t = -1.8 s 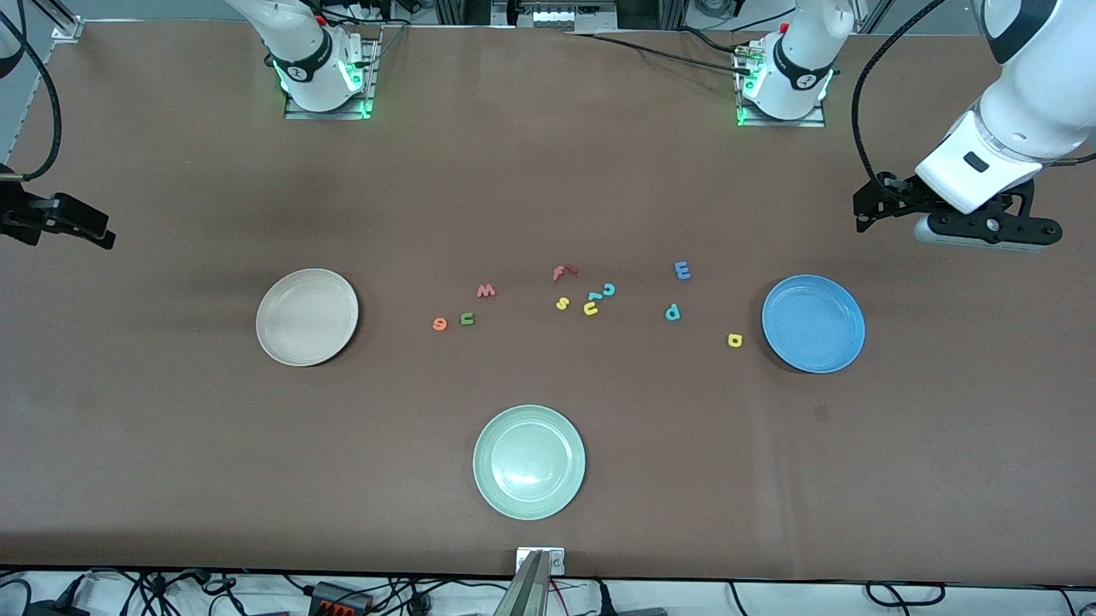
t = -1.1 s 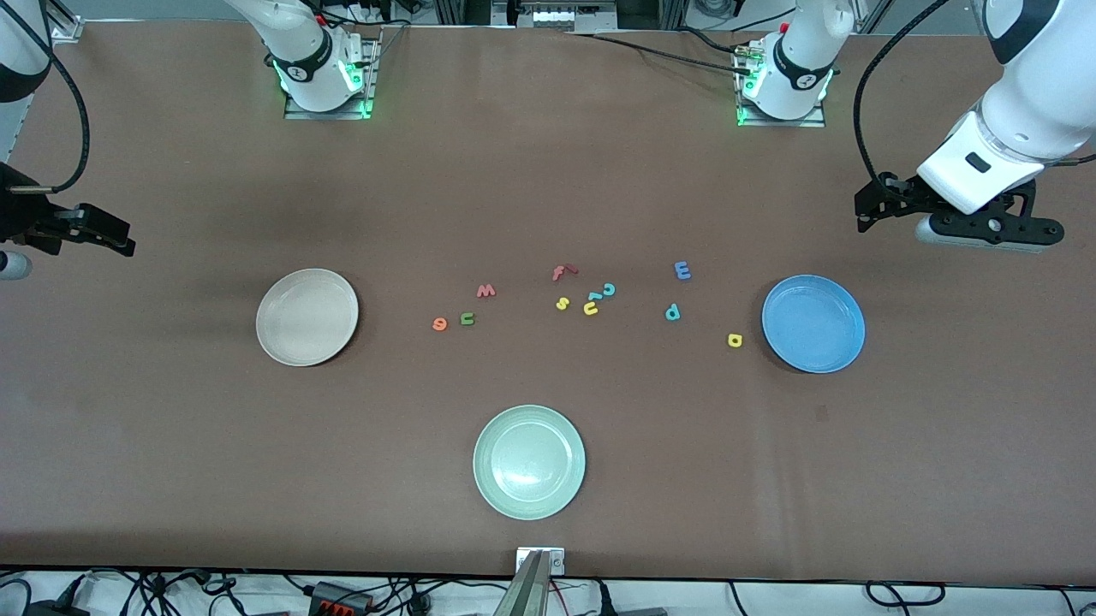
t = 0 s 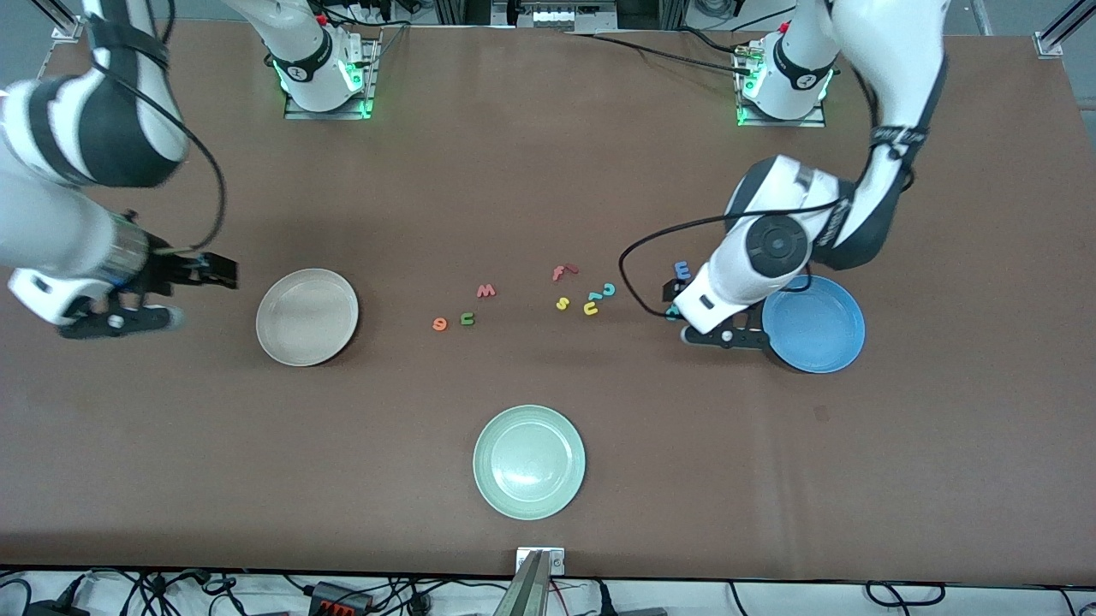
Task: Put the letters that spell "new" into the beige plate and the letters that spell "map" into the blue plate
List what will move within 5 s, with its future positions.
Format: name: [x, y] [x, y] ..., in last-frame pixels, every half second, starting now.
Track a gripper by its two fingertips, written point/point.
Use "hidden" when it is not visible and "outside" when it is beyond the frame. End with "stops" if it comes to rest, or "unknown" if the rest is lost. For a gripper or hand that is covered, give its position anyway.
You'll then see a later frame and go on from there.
teal letter p: [673, 311] hidden hidden hidden hidden hidden hidden [796, 335] stops
robot's left gripper: [678, 300]/[728, 304] [657, 322]/[699, 319] [661, 315]/[684, 314] [666, 315]/[678, 314] [734, 317]/[749, 317] [810, 334]/[825, 335] [779, 332]/[811, 337] [716, 315]/[763, 326] [707, 327]/[750, 339] [722, 336]/[750, 345] [732, 342]/[745, 346]
robot's right gripper: [170, 289]/[230, 283] [287, 325]/[339, 315] [363, 340]/[410, 329] [397, 331]/[442, 327] [403, 328]/[446, 329] [411, 324]/[447, 326] [421, 323]/[447, 324] [420, 326]/[433, 327] [323, 323]/[337, 325] [313, 311]/[326, 313] [312, 325]/[356, 329]

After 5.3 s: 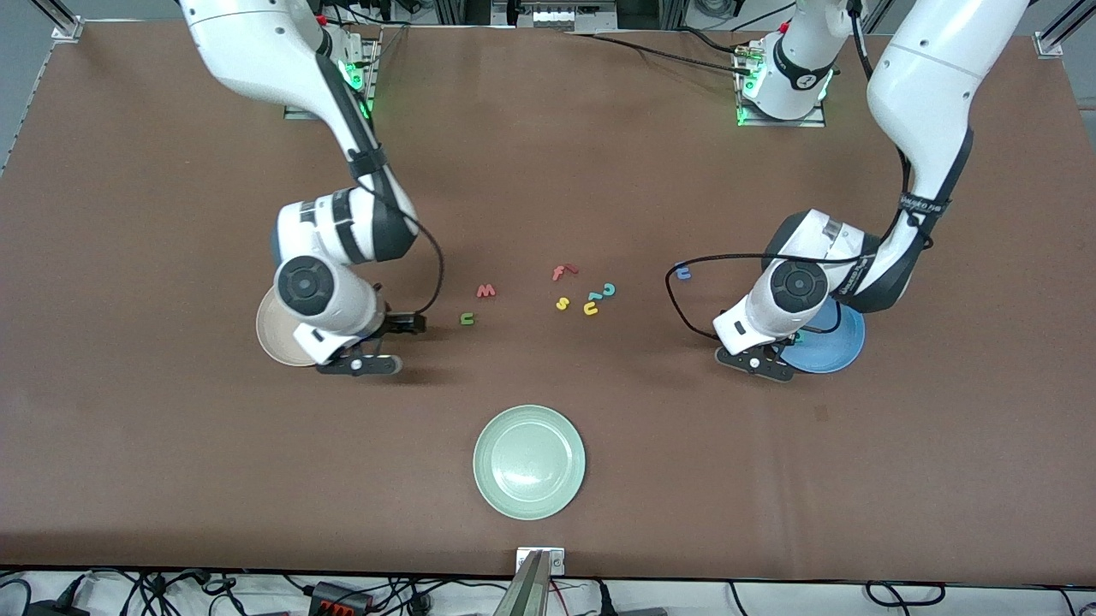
green letter n: [468, 318] hidden hidden hidden hidden hidden hidden hidden hidden hidden [334, 308]
robot's left gripper: [740, 336]/[753, 340] [794, 318]/[809, 321] [806, 309]/[832, 317] [728, 290]/[774, 297] [655, 269]/[699, 265] [661, 276]/[700, 273] [673, 277]/[685, 277] [707, 290]/[721, 289] [791, 312]/[805, 314] [772, 305]/[804, 313] [785, 315]/[840, 327]
robot's right gripper: [363, 330]/[410, 330] [423, 329]/[468, 327] [447, 323]/[483, 323] [451, 319]/[482, 321] [457, 320]/[478, 321] [457, 321]/[470, 322] [355, 313]/[370, 314] [323, 303]/[337, 304] [320, 307]/[341, 309] [336, 315]/[384, 316] [410, 307]/[455, 302]

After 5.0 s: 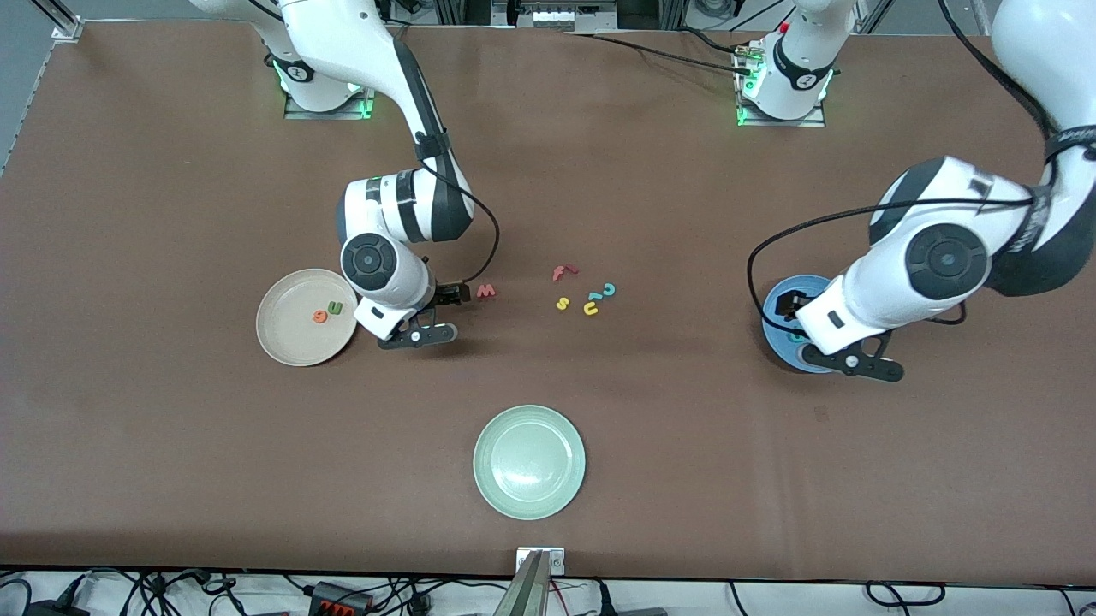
robot's left gripper: [789, 315]/[846, 326] [833, 300]/[898, 308] [859, 279]/[923, 274] [883, 278]/[950, 280] [878, 258]/[941, 261] stops
robot's right gripper: [411, 307]/[456, 301] [434, 316]/[465, 282] [465, 314]/[483, 275] [472, 314]/[484, 275] [477, 310]/[485, 271] [479, 306]/[484, 281] [480, 301]/[482, 289] [404, 328]/[409, 317] [284, 332]/[294, 323] [284, 320]/[294, 310] [272, 337]/[303, 310]

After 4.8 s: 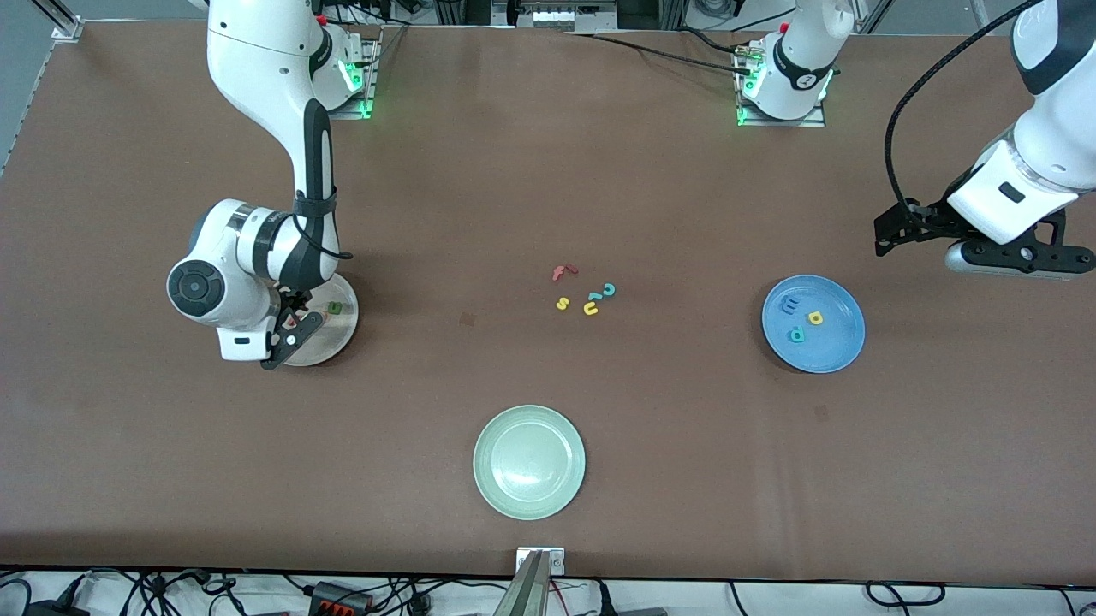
robot's right gripper: [280, 329]/[301, 309] [268, 348]/[305, 316] [283, 361]/[325, 333] [310, 344]/[358, 328] [295, 318]/[350, 312] [184, 305]/[246, 311] [70, 287]/[127, 301] [33, 257]/[100, 262] [55, 233]/[120, 237] stops

